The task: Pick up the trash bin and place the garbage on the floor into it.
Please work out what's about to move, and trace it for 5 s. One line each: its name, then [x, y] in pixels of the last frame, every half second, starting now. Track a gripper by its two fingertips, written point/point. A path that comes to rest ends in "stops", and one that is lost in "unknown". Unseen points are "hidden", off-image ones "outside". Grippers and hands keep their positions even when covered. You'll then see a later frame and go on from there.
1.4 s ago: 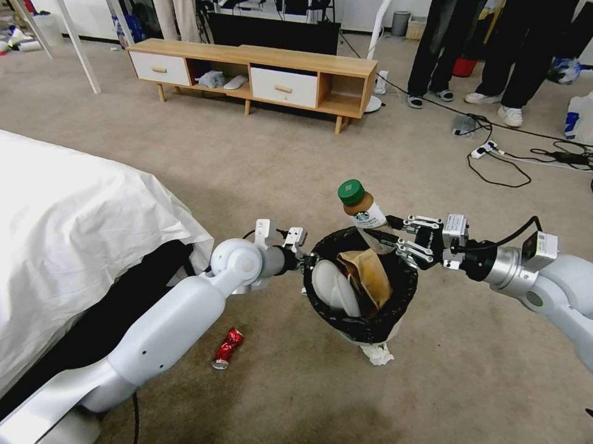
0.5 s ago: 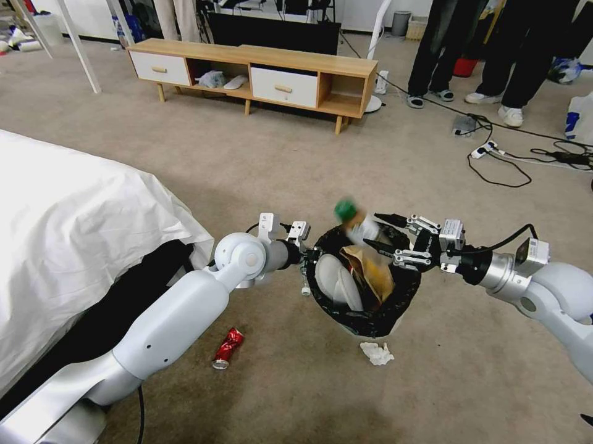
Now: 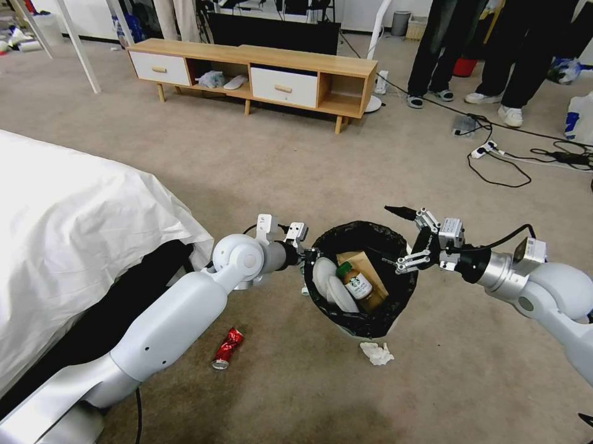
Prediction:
trash bin with black liner: [360, 280] [338, 263] [316, 247] [294, 233] [270, 218] [253, 203] stops
coffee bottle with green cap: [358, 286] [338, 270] [318, 255] [297, 242] [275, 228] [260, 216] stops
robot's left gripper: [325, 254]/[326, 254] [312, 251]/[312, 251] [277, 221]/[278, 221] [256, 216]/[257, 216] [229, 202]/[230, 202] [212, 189]/[213, 189] stops
robot's right gripper: [389, 209]/[371, 248] [396, 194]/[376, 234] [436, 150]/[407, 188] [443, 152]/[411, 185] [406, 230]/[376, 245] [395, 287]/[365, 299] [390, 323]/[362, 337] [391, 342]/[363, 355] [390, 341]/[363, 353] [384, 344]/[358, 356] [389, 347]/[363, 359]

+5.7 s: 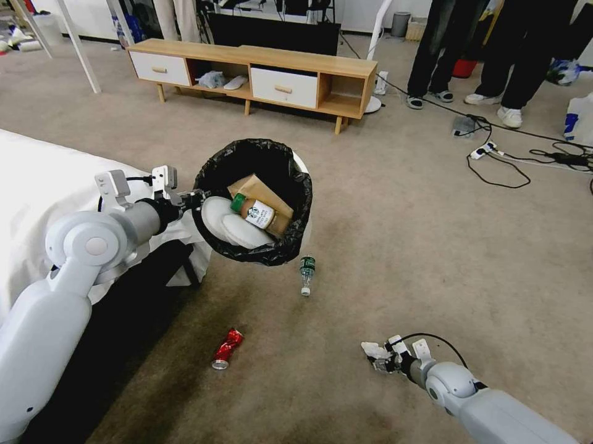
trash bin with black liner: [253, 202] [251, 203] [256, 202] [256, 206] [257, 212] [260, 220] [269, 231] [291, 250] [309, 261] [324, 263] [333, 263]
coffee bottle with green cap: [260, 215] [258, 216] [263, 215] [263, 218] [264, 224] [267, 232] [276, 242] [295, 259] [312, 269] [327, 271] [335, 270]
crumpled white tissue: [377, 352] [377, 348] [377, 339] [384, 299] [390, 263] [395, 230] [394, 207] [373, 207] [364, 202] [358, 211] [349, 238]
robot's left gripper: [213, 190]/[214, 190] [212, 191]/[213, 190] [217, 191]/[218, 191] [216, 193]/[217, 193] [218, 203]/[219, 203] [220, 207]/[221, 206] [233, 217]/[233, 217] [254, 234]/[254, 234] [273, 243]/[274, 243] [293, 244]/[294, 244] [298, 242]/[299, 242]
robot's right gripper: [393, 348]/[370, 359] [382, 347]/[371, 353] [377, 337]/[377, 337] [384, 300]/[384, 300] [386, 257]/[386, 257] [396, 227]/[396, 227] [389, 200]/[389, 201] [367, 203]/[367, 203] [357, 197]/[357, 197] [353, 204]/[353, 204] [342, 234]/[341, 234]

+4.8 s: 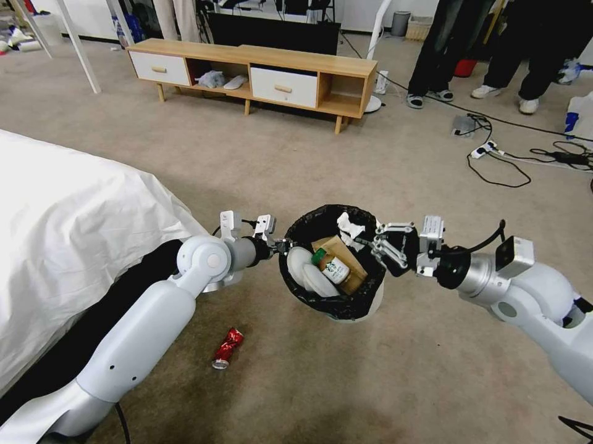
trash bin with black liner: [333, 263] [333, 263] [333, 263] [332, 263] [329, 260] [317, 254] [305, 262] [306, 268] [309, 271] stops
coffee bottle with green cap: [335, 270] [335, 270] [335, 270] [334, 270] [330, 268] [318, 263] [306, 269] [307, 275] [310, 277] stops
crumpled white tissue: [351, 231] [346, 248] [341, 264] [345, 277] [348, 280] [337, 274] [324, 287] [325, 293] [330, 296] stops
robot's left gripper: [299, 243]/[300, 243] [299, 241]/[299, 241] [299, 241]/[300, 241] [299, 242]/[300, 242] [296, 242]/[297, 242] [277, 231]/[278, 231] [265, 235]/[266, 235] [265, 240]/[266, 240] [270, 243]/[271, 243] stops
robot's right gripper: [344, 227]/[344, 228] [340, 243]/[340, 243] [344, 229]/[337, 248] [354, 216]/[338, 258] [356, 214]/[339, 257] [411, 157]/[378, 186] [446, 161]/[405, 174] [453, 181]/[412, 185] [451, 181]/[410, 185] [449, 180]/[408, 184] [445, 179]/[406, 183]

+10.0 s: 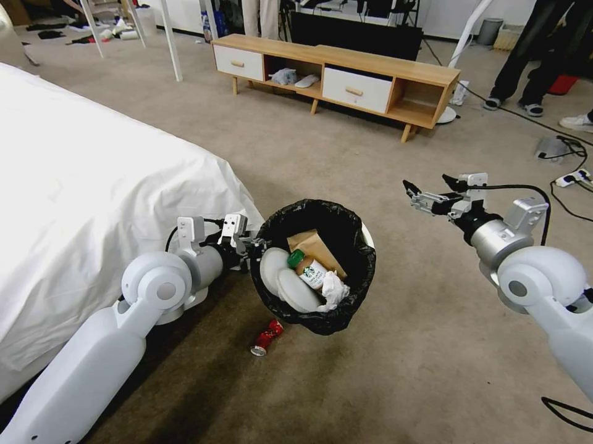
trash bin with black liner: [313, 266] [314, 267] [314, 267] [314, 267] [314, 267] [315, 267] [315, 267] [316, 266] [316, 265] [322, 261] [312, 230]
coffee bottle with green cap: [314, 273] [315, 274] [315, 274] [315, 274] [315, 274] [315, 274] [315, 273] [316, 272] [316, 271] [322, 267] [313, 238]
crumpled white tissue: [334, 291] [334, 292] [335, 292] [335, 292] [335, 292] [335, 292] [334, 292] [334, 292] [334, 291] [340, 289] [333, 261]
robot's left gripper: [273, 239]/[274, 239] [274, 240]/[275, 240] [274, 240]/[275, 240] [274, 239]/[275, 240] [274, 239]/[275, 240] [274, 239]/[275, 239] [275, 238]/[276, 238] [275, 238]/[276, 238] [274, 234]/[275, 234] [281, 228]/[282, 229] [273, 206]/[274, 206]

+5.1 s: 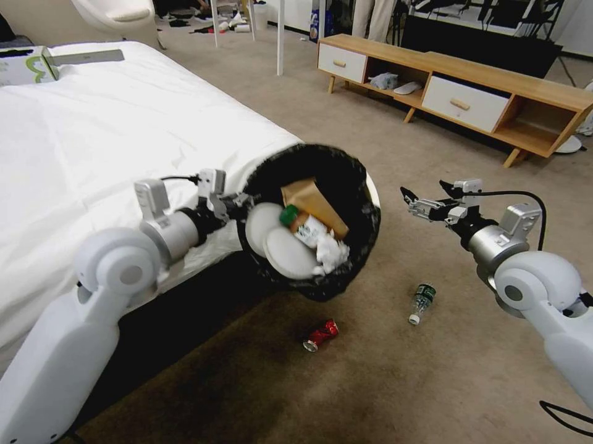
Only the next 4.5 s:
trash bin with black liner: [309, 222] [296, 190] [298, 186] [298, 181] [289, 196] [288, 204] stops
coffee bottle with green cap: [310, 230] [300, 202] [301, 199] [302, 195] [292, 210] [292, 217] stops
crumpled white tissue: [331, 254] [316, 226] [317, 224] [319, 220] [312, 229] [311, 235] stops
robot's left gripper: [266, 194]/[267, 194] [250, 165]/[251, 165] [250, 162]/[251, 161] [248, 164]/[249, 163] [238, 185]/[239, 185] [237, 192]/[238, 192] stops
robot's right gripper: [442, 182]/[403, 188] [448, 193]/[409, 197] [448, 243]/[410, 239] [451, 267]/[415, 260] [450, 284]/[415, 277] [443, 301]/[409, 292] [443, 307]/[412, 293] [441, 312]/[412, 297] [436, 320]/[408, 303] [428, 320]/[402, 304]

